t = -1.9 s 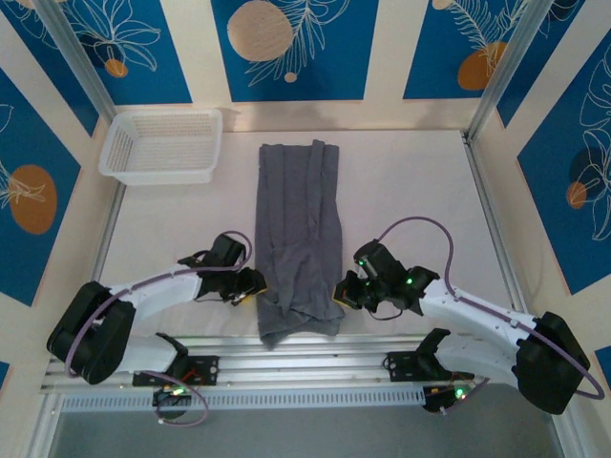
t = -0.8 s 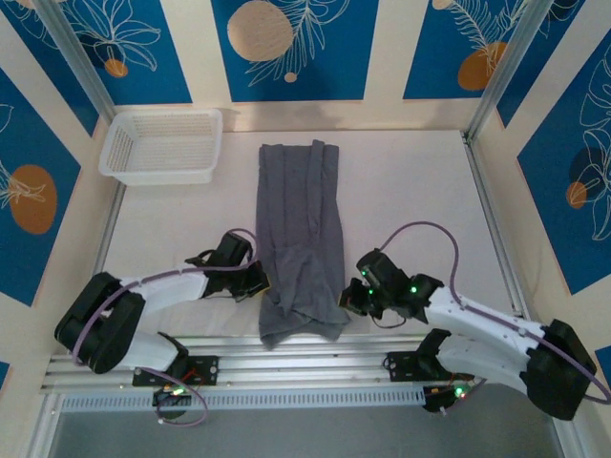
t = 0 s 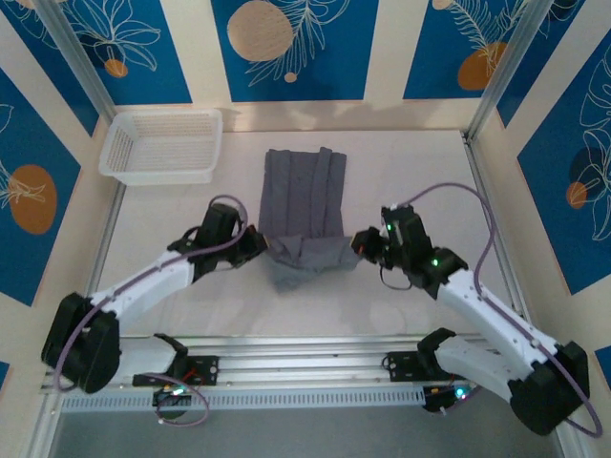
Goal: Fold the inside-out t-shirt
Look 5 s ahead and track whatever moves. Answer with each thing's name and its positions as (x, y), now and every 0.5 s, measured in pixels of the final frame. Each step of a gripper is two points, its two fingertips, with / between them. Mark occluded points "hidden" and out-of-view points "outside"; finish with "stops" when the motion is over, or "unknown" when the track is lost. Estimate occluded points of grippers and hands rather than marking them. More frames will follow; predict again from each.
gray t-shirt: (305, 216) (305, 197) (305, 199) (305, 206) (305, 214) (311, 243) (314, 247) (316, 244) (316, 244) (317, 241) (317, 238)
robot's left gripper: (265, 245)/(265, 245) (276, 187)/(276, 187) (266, 196)/(271, 192) (251, 207)/(261, 201) (269, 228)/(269, 228) (256, 274)/(270, 269) (280, 283)/(299, 278) (299, 270)/(310, 267) (303, 258)/(303, 258) (279, 211)/(283, 207) (262, 180)/(273, 169)
robot's right gripper: (353, 241)/(354, 241) (340, 171)/(341, 171) (328, 151)/(337, 156) (338, 203)/(354, 211) (334, 221)/(334, 221) (344, 269)/(359, 274) (364, 240)/(377, 250) (356, 239)/(358, 241) (357, 237)/(357, 237) (346, 195)/(348, 196) (353, 175)/(366, 184)

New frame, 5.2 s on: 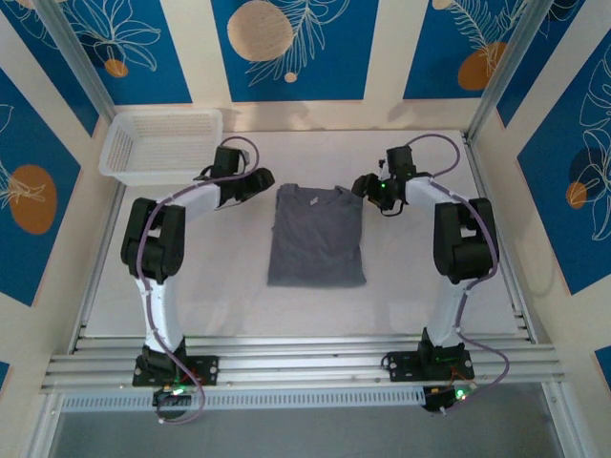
gray t-shirt: (317, 238) (317, 238) (317, 238) (317, 234) (319, 219) (308, 199) (305, 240) (307, 252) stops
robot's left gripper: (259, 189)/(273, 181) (270, 191)/(285, 187) (277, 194)/(291, 188) (287, 194)/(291, 193) (288, 182)/(288, 182) (267, 183)/(267, 183) (261, 238)/(261, 238) (261, 233)/(261, 233) (263, 231)/(274, 228) (268, 225)/(285, 226) (266, 253)/(285, 251)
robot's right gripper: (355, 191)/(369, 198) (351, 193)/(361, 197) (354, 196)/(357, 197) (355, 196)/(357, 197) (352, 182)/(353, 182) (351, 174)/(352, 174) (355, 242)/(356, 242) (353, 231)/(354, 232) (349, 231)/(361, 236) (334, 235)/(345, 237) (339, 245)/(351, 249)

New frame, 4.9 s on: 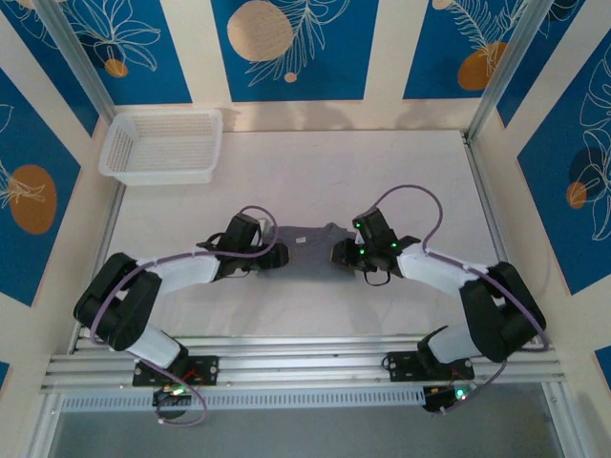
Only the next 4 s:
gray t-shirt: (307, 253) (307, 253) (352, 246) (396, 239) (412, 207) (421, 175) (426, 158) stops
robot's left gripper: (268, 258)/(286, 256) (257, 251)/(275, 248) (364, 235)/(380, 233) (321, 210)/(350, 218) (273, 224)/(305, 232) (260, 224)/(293, 231) (220, 223)/(257, 225) (149, 237)/(189, 228) (164, 238)/(198, 233)
robot's right gripper: (336, 255)/(347, 258) (361, 246)/(371, 254) (386, 255)/(396, 267) (399, 245)/(405, 255) (404, 219)/(408, 224) (416, 174)/(420, 179) (422, 149)/(428, 157) (415, 196)/(440, 206) (393, 217)/(424, 220)

